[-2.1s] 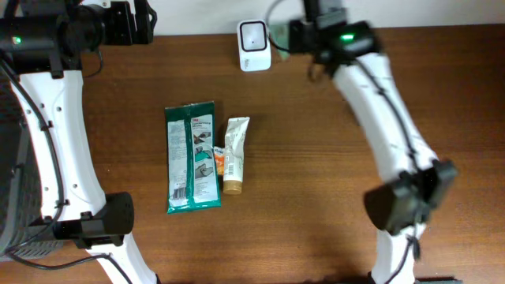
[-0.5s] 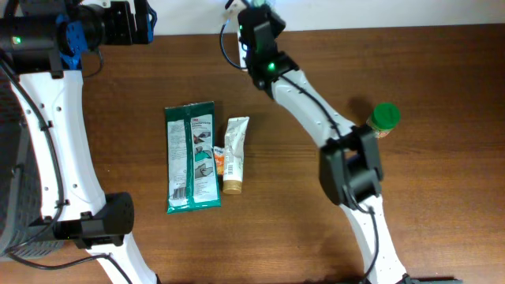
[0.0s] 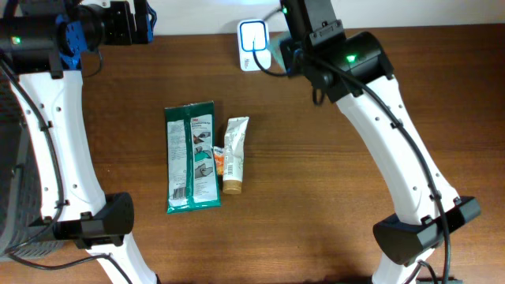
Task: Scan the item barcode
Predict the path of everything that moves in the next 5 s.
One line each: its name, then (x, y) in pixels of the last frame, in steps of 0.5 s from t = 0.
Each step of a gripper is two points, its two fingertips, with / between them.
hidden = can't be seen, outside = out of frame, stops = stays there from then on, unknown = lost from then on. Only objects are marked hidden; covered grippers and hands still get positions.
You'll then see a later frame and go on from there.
mint green wipes packet: (282, 50) (342, 151) (369, 165) (381, 171) stops
right gripper: (284, 50)/(286, 56) (335, 145)/(340, 147) (365, 158)/(371, 161) (373, 159)/(389, 166) (361, 147)/(384, 161) (334, 123)/(330, 140) (309, 117)/(306, 134) (281, 116)/(279, 132) (238, 137)/(238, 149) (224, 146)/(237, 153) (231, 149)/(251, 152)

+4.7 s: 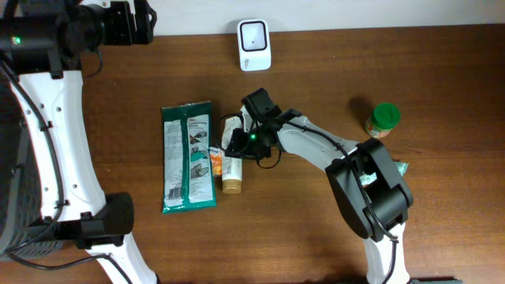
white tube with gold cap: (233, 155) (249, 155) (266, 155) (280, 153) (282, 145) (283, 137) (284, 129) (282, 126) (282, 125) (283, 131) (285, 141)
right gripper: (221, 149)/(241, 153) (237, 148)/(258, 151) (253, 147)/(274, 148) (268, 145)/(289, 145) (279, 135)/(293, 142) (290, 125)/(298, 140) (296, 116)/(300, 134) (279, 119)/(291, 134) (273, 123)/(286, 138) (277, 130)/(284, 142) (282, 142)/(282, 149)

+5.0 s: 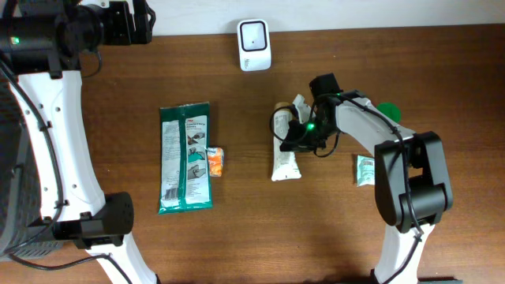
white tube with gold cap: (285, 141) (285, 132) (286, 115) (281, 59) (277, 26) (275, 30) (272, 37) (290, 67) (320, 114) (338, 143) (348, 142)
right gripper: (282, 142)/(282, 149) (282, 136)/(282, 141) (280, 124)/(282, 128) (276, 63)/(280, 62) (273, 28)/(279, 23) (271, 33)/(277, 25) (268, 40)/(275, 32) (285, 70)/(294, 66) (313, 117)/(327, 118) (330, 144)/(345, 145) (333, 133)/(359, 135)

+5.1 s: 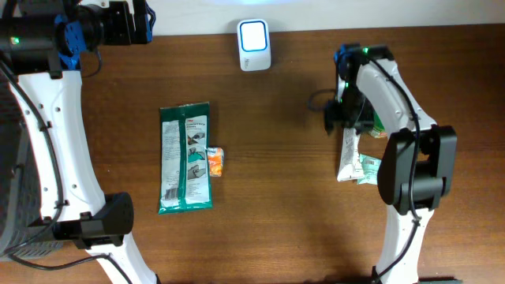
small orange tissue pack: (215, 162) (215, 162) (215, 162) (215, 162) (248, 160) (269, 159) (271, 159) (280, 156) (283, 143) (269, 123) (265, 119)
green 3M gloves pouch: (185, 158) (185, 158) (185, 158) (185, 158) (195, 159) (201, 160) stops
right gripper: (333, 131)/(362, 133) (256, 111)/(253, 125) (215, 133)/(217, 151) (210, 159)/(226, 162) (242, 155)/(259, 156) (257, 153)/(276, 150) (254, 159)/(277, 148) (270, 167)/(283, 149) (276, 153)/(288, 136) (265, 133)/(274, 117) (261, 125)/(271, 114)

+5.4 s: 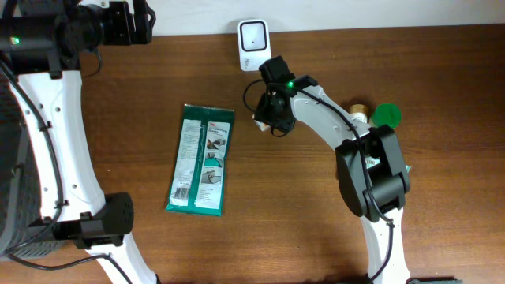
small orange tissue pack: (265, 119) (270, 121) (276, 122) (276, 108) (275, 91) (276, 81) (282, 89) (288, 85) (296, 28) hidden (256, 26)
right gripper: (260, 121)/(272, 114) (270, 120)/(277, 120) (280, 119)/(281, 125) (282, 108)/(281, 114) (281, 94)/(281, 99) (281, 86)/(281, 91) (288, 92)/(286, 98) (293, 86)/(291, 92) (294, 32)/(299, 36) (264, 11)/(272, 12) (252, 26)/(263, 26)

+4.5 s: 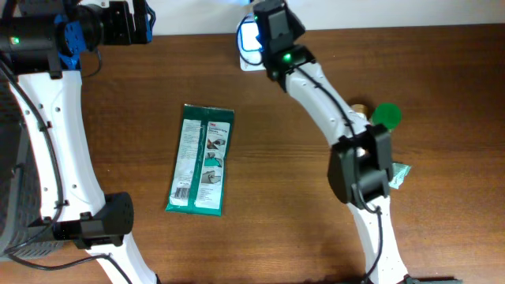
small orange tissue pack: hidden (256, 26) (258, 25) hidden hidden (298, 93) (321, 137) (331, 153) (331, 155) hidden hidden
green 3M gloves pouch: (201, 160) (201, 160) (201, 160) (201, 160) (201, 160) (201, 160) (201, 160) (201, 160) (201, 160) (206, 161) (213, 163)
right gripper: (264, 11)/(272, 12) (252, 26)/(263, 26) (253, 25)/(264, 25) (254, 28)/(265, 27) (281, 56)/(283, 60) (305, 89)/(303, 97) (321, 130)/(327, 137) (333, 138)/(352, 143) (277, 123)/(284, 135) (230, 129)/(233, 142) (220, 152)/(234, 157)

